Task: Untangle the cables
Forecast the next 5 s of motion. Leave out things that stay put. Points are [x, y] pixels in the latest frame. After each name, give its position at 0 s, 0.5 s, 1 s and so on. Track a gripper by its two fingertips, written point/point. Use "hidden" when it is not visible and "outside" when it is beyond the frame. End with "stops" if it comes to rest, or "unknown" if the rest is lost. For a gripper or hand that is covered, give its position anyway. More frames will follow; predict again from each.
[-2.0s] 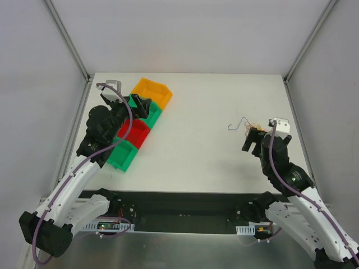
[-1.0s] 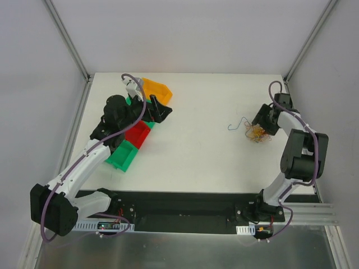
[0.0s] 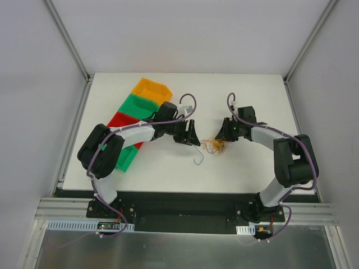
blue cable: [203, 151] [199, 155] [201, 154] [202, 154] [201, 151] [195, 133] [173, 127] [166, 119] [169, 117] [165, 113] [151, 110]
white cable: [217, 146] [211, 149] [210, 150] [210, 151] [211, 151] [217, 147] [208, 150] [199, 150] [193, 153] [197, 152] [210, 150]
red-orange cable: [215, 146] [210, 149] [209, 149] [209, 150] [210, 150] [217, 146] [209, 151] [201, 152] [194, 156] [199, 155] [212, 152]
yellow cable: [218, 145] [212, 147] [211, 148] [210, 150] [212, 150] [219, 147] [209, 149] [201, 147] [194, 150] [200, 151] [214, 149]
robot's left gripper: [194, 143]/[200, 143] [192, 146]/[198, 147] [196, 151]/[196, 151] [195, 148]/[195, 148] [195, 145]/[195, 145] [182, 121]/[182, 121] [137, 99]/[137, 99] [139, 91]/[139, 91] [154, 95]/[154, 95] [144, 72]/[144, 72] [103, 49]/[103, 49]
robot's right gripper: [216, 138]/[218, 139] [209, 140]/[212, 141] [209, 140]/[215, 141] [205, 142]/[218, 140] [204, 144]/[216, 141] [218, 141]/[220, 140] [221, 140]/[230, 139] [213, 144]/[228, 142] [194, 146]/[208, 139] [198, 145]/[200, 144] [226, 140]/[226, 140]

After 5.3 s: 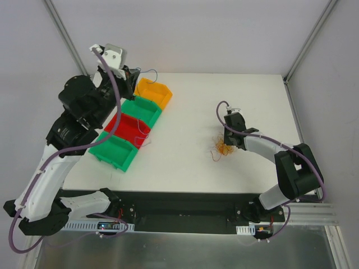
blue cable: [141, 108] [157, 76] [143, 65] [150, 61] [147, 72] [147, 87] [154, 93] stops
white cable: [219, 148] [219, 148] [218, 148] [217, 148] [217, 149] [217, 149] [217, 149] [215, 150] [213, 154] [212, 157] [211, 157]
red-orange cable: [221, 150] [221, 150] [221, 150] [220, 151] [220, 151] [220, 151] [220, 151] [218, 153] [217, 157] stops
yellow cable: [224, 147] [224, 147] [224, 147] [223, 147] [223, 147] [223, 147] [223, 147] [221, 149] [220, 153] stops
robot's left gripper: [138, 69]/[138, 69] [139, 49]/[139, 49] [141, 37]/[141, 37] [139, 22]/[139, 22] [135, 44]/[135, 44] [146, 74]/[146, 74] [149, 91]/[150, 91] [143, 85]/[158, 83] [198, 135]/[203, 137] [205, 146]/[210, 149] [208, 159]/[209, 160]
robot's right gripper: [228, 140]/[228, 140] [228, 141]/[228, 141] [228, 140]/[228, 140] [227, 140]/[227, 140] [226, 140]/[226, 140] [226, 140]/[226, 140] [226, 140]/[226, 140] [220, 140]/[223, 141] [217, 147]/[225, 148] [218, 147]/[219, 147] [219, 147]/[219, 147]

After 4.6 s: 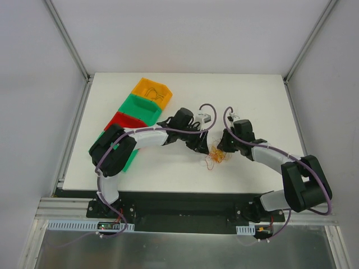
white cable: [211, 157] [211, 156] [209, 150] [190, 125] [180, 99] [183, 111] [193, 119] [198, 123] [199, 123] [204, 124] [202, 121]
red-orange cable: [215, 158] [216, 158] [216, 154] [219, 153] stops
yellow cable: [218, 155] [219, 155] [222, 153] [225, 152] stops
robot's left gripper: [206, 149]/[210, 152] [208, 159]/[209, 160] [204, 151]/[204, 151] [186, 129]/[186, 129] [174, 99]/[174, 99] [176, 107]/[176, 107] [187, 117]/[187, 117] [193, 121]/[193, 121] [195, 122]/[195, 122] [195, 124]/[195, 124] [183, 115]/[183, 115]
robot's right gripper: [218, 147]/[219, 147] [219, 147]/[219, 147] [225, 147]/[225, 147] [231, 145]/[231, 145] [233, 145]/[233, 145] [222, 141]/[235, 143] [202, 141]/[211, 137] [201, 137]/[207, 136] [200, 132]/[206, 131] [214, 132]/[214, 132] [236, 134]/[240, 135]

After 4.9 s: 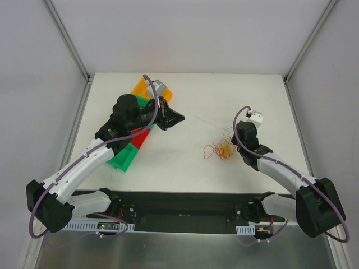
white cable: [206, 123] [172, 108] [151, 95] [145, 101] [142, 108] [141, 110] [141, 110] [140, 109] [140, 109] [140, 109] hidden
red-orange cable: [218, 151] [218, 151] [218, 151] [218, 151] [218, 151] [218, 151] [218, 151] [218, 152] [218, 152] [213, 149] [200, 133]
robot's left gripper: [185, 116]/[185, 116] [159, 98]/[159, 98] [142, 86]/[142, 86] [139, 89]/[139, 89] [137, 100]/[137, 100] [131, 106]/[142, 101] [180, 124]/[189, 126] [206, 150]/[212, 153] [213, 157]/[216, 159] [210, 154]/[210, 154] [176, 115]/[176, 115]
robot's right gripper: [236, 133]/[238, 134] [235, 134]/[246, 138] [228, 135]/[243, 138] [227, 135]/[242, 138] [227, 135]/[242, 138] [226, 137]/[241, 140] [224, 138]/[239, 141] [223, 143]/[237, 146] [224, 146]/[235, 149] [226, 148]/[231, 150] [229, 147]/[233, 148]

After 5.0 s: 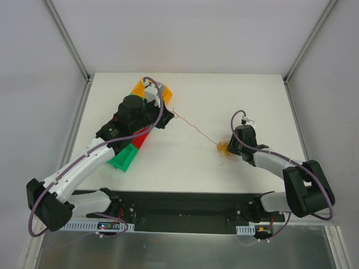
red-orange cable: [199, 131] [184, 122] [171, 117] [167, 117] [165, 123] [171, 131] [171, 132] stops
yellow cable: [224, 148] [222, 144] [223, 141] [227, 138] [233, 140] [223, 143] [224, 142] [223, 141] [223, 139] stops
robot's left gripper: [173, 113]/[173, 113] [141, 97]/[141, 97] [120, 95]/[120, 95] [99, 92]/[99, 92] [94, 104]/[94, 104] [129, 110]/[129, 110] [140, 114]/[140, 114] [143, 118]/[143, 118] stops
robot's right gripper: [229, 146]/[233, 148] [228, 144]/[233, 146] [228, 140]/[239, 145] [232, 139]/[246, 148] [237, 140]/[248, 149] [229, 137]/[241, 144] [219, 132]/[235, 132] [224, 138]/[237, 138] [230, 142]/[242, 146] [226, 139]/[238, 143] [226, 127]/[237, 134]

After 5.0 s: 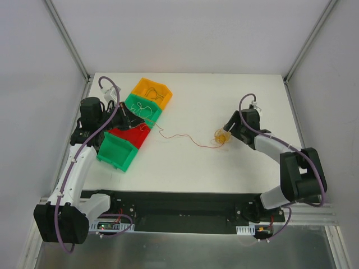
red-orange cable: [172, 134] [170, 132] [145, 131] [166, 123] [171, 139] [200, 150] [199, 156] [197, 157] [198, 158] [198, 161] [186, 147]
yellow cable: [222, 137] [225, 140] [238, 142] [252, 146] [248, 144] stops
robot's left gripper: [144, 119]/[144, 119] [141, 114]/[141, 114] [41, 107]/[41, 107] [90, 89]/[90, 89] [137, 92]/[137, 92] [196, 145]/[196, 145] [198, 148]/[200, 150] [184, 145]/[198, 152] [184, 149]/[197, 154] [191, 156]/[191, 156] [165, 118]/[165, 118]
robot's right gripper: [225, 127]/[236, 134] [231, 137]/[231, 138] [253, 139]/[253, 139] [264, 145]/[264, 145] [259, 143]/[259, 143] [257, 141]/[257, 141] stops

